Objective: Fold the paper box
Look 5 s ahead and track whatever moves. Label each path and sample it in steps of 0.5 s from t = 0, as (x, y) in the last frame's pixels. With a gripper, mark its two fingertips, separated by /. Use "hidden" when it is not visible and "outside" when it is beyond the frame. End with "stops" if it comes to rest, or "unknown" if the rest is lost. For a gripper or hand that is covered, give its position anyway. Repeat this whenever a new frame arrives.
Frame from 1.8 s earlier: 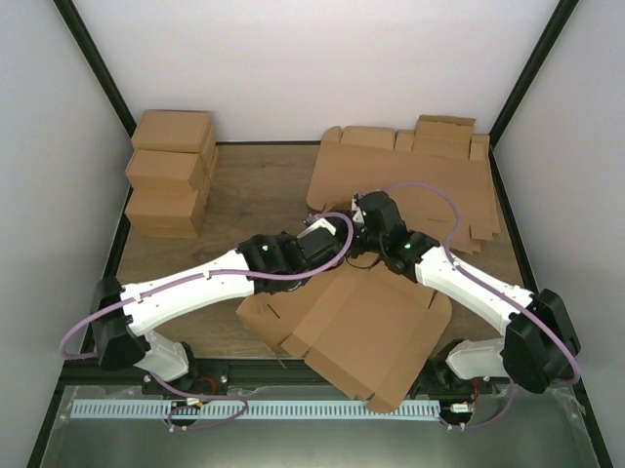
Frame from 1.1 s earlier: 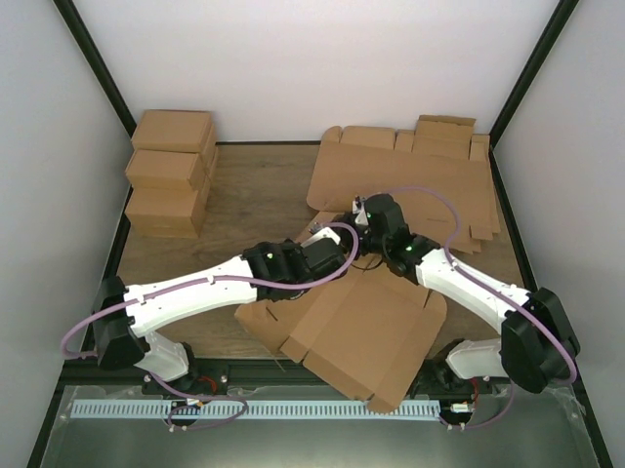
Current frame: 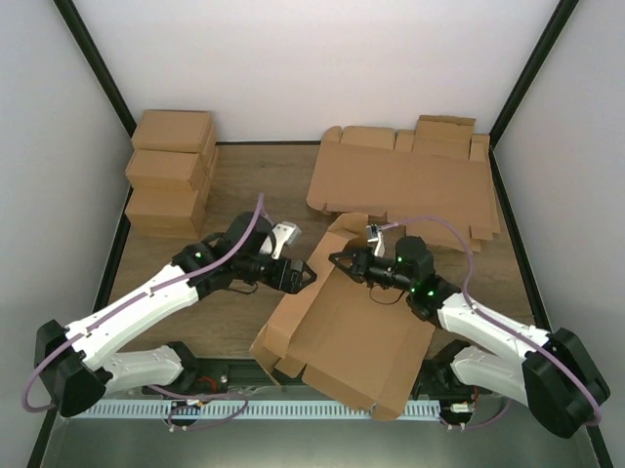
brown cardboard box blank: (347, 321) (348, 322) (350, 323) (352, 324) (352, 324) (350, 321) (331, 292) (311, 263) stops
robot's left gripper: (290, 267)/(316, 277) (308, 276)/(322, 283) (311, 278)/(324, 284) (315, 280)/(327, 286) (316, 280)/(328, 285) (299, 266)/(327, 278) (239, 205)/(273, 207) (234, 200)/(266, 203) (242, 205)/(273, 212) (253, 208)/(282, 218) (260, 217)/(285, 226)
robot's right gripper: (331, 257)/(331, 257) (335, 262)/(338, 264) (331, 268)/(342, 271) (329, 273)/(337, 275) (329, 274)/(332, 276) (330, 272)/(330, 272) (308, 215)/(308, 215) (298, 212)/(298, 212) (294, 207)/(294, 207) stops

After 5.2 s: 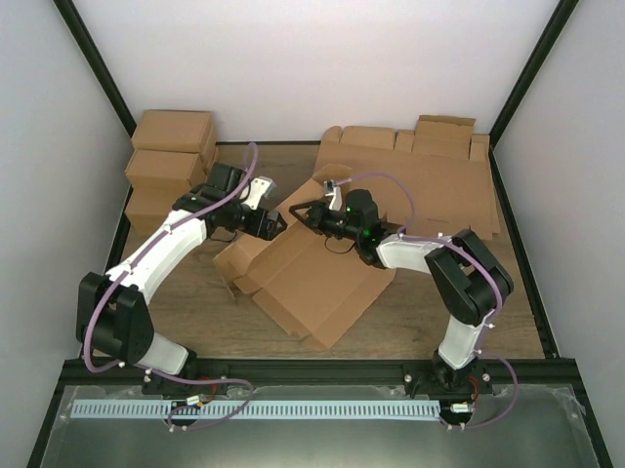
brown cardboard box blank: (308, 261) (308, 261) (308, 261) (308, 261) (303, 269) (302, 280) (301, 295) (305, 309) (309, 321) (310, 326) (312, 328)
robot's left gripper: (261, 217)/(285, 226) (261, 215)/(285, 224) (262, 213)/(286, 222) (264, 214)/(286, 222) (267, 218)/(287, 224) (265, 220)/(284, 224) (264, 236)/(282, 240) (270, 252)/(290, 261) (282, 260)/(300, 274) (281, 257)/(300, 271) (286, 260)/(304, 276)
robot's right gripper: (291, 210)/(295, 213) (320, 204)/(332, 207) (339, 186)/(357, 181) (338, 186)/(346, 182) (330, 190)/(330, 190) (322, 196)/(322, 196) (322, 220)/(322, 220) (317, 239)/(318, 239) (322, 271)/(335, 268) (339, 257)/(358, 251) (351, 228)/(362, 229)

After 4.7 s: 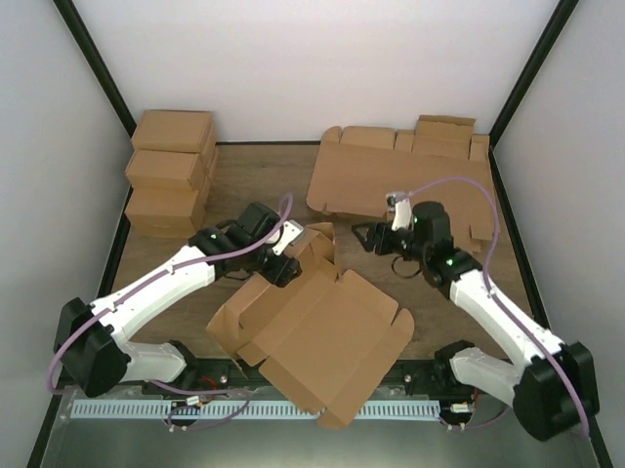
brown cardboard box blank: (310, 326) (313, 330) (315, 334) (315, 335) (317, 336) (320, 337) (323, 339) stops
robot's left gripper: (282, 258)/(300, 273) (289, 264)/(307, 282) (293, 270)/(311, 289) (295, 272)/(312, 291) (295, 272)/(312, 291) (297, 273)/(313, 293) (302, 276)/(319, 297) (310, 260)/(335, 284) (295, 233)/(322, 245) (308, 244)/(328, 251) (317, 241)/(335, 247)
robot's right gripper: (353, 227)/(369, 226) (343, 240)/(351, 241) (342, 266)/(349, 265) (343, 275)/(351, 270) (336, 281)/(349, 266) (329, 283)/(340, 268) (335, 269)/(343, 261) (338, 263)/(344, 258) stops

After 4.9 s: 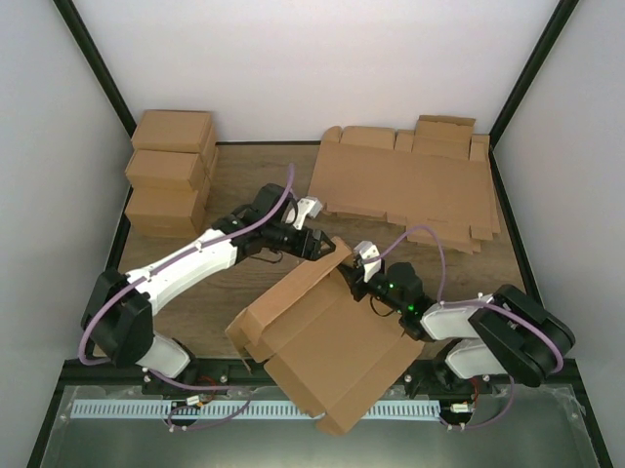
brown cardboard box blank: (326, 336) (325, 335) (321, 333) (321, 332) (319, 331) (318, 329) (316, 327) (314, 324) (314, 321) (317, 271) (317, 246)
robot's left gripper: (316, 242)/(334, 247) (319, 241)/(336, 246) (318, 240)/(335, 245) (317, 240)/(334, 245) (317, 240)/(334, 244) (317, 241)/(334, 245) (316, 241)/(334, 246) (314, 242)/(333, 247) (308, 240)/(333, 247) (246, 194)/(278, 202) (228, 248)/(261, 248)
robot's right gripper: (336, 263)/(341, 258) (338, 257)/(341, 256) (337, 256)/(342, 253) (338, 253)/(344, 248) (339, 248)/(341, 247) (336, 255)/(343, 251) (339, 251)/(340, 251) (336, 254)/(341, 252) (338, 252)/(339, 252) (372, 231)/(373, 231) (388, 221)/(388, 221)

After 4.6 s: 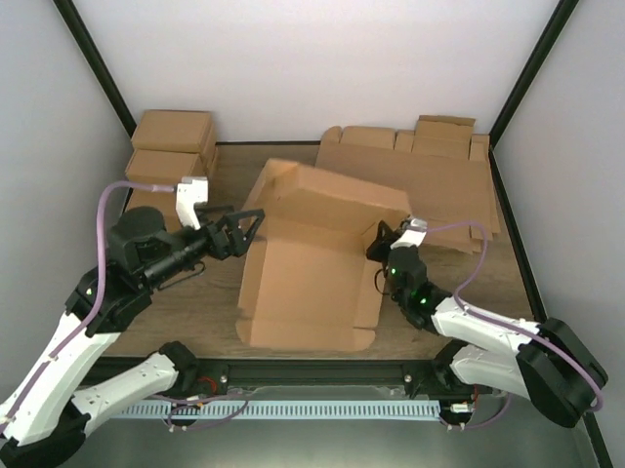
brown cardboard box blank: (317, 254) (317, 243) (314, 237) (312, 241) (318, 253) (326, 260) (327, 261) (324, 262) (321, 261) (321, 255) (320, 254)
robot's left gripper: (235, 208)/(265, 213) (224, 247)/(260, 248) (248, 218)/(266, 223) (248, 214)/(280, 226) (238, 232)/(273, 244) (253, 262)/(280, 271) (256, 234)/(284, 242) (262, 248)/(286, 251) (273, 257)/(284, 259) (276, 246)/(277, 246) (282, 235)/(283, 235)
robot's right gripper: (382, 222)/(383, 223) (387, 221)/(387, 222) (377, 233)/(377, 233) (358, 233)/(358, 234) (358, 245)/(358, 245) (356, 256)/(356, 257) (355, 255)/(356, 256) (353, 254)/(354, 254) (350, 252)/(351, 253) (347, 252)/(352, 258) (345, 258)/(353, 270)

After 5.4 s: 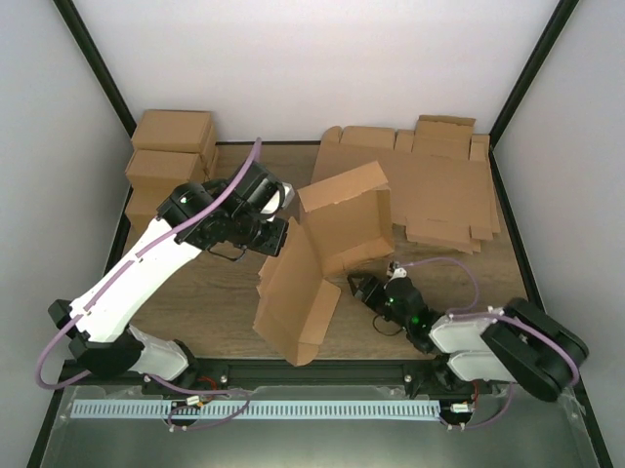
brown cardboard box blank: (320, 258) (324, 251) (327, 249) (328, 247) (329, 247) (330, 247) (331, 250) (333, 253) (326, 263) stops
robot's left gripper: (281, 239)/(282, 239) (287, 235)/(287, 235) (290, 233)/(291, 233) (291, 232)/(292, 232) (292, 232)/(293, 232) (293, 231)/(294, 232) (295, 231)/(297, 231) (303, 230)/(304, 231) (297, 232)/(298, 232) (294, 237)/(296, 238) (296, 239)/(297, 240)
robot's right gripper: (349, 277)/(363, 288) (359, 282)/(379, 287) (373, 225)/(396, 231) (395, 167)/(412, 178) (394, 121)/(418, 131) (364, 142)/(391, 147) (367, 175)/(389, 180) (371, 186)/(390, 189) (372, 201)/(387, 204) (370, 219)/(387, 222) (379, 194)/(403, 197)

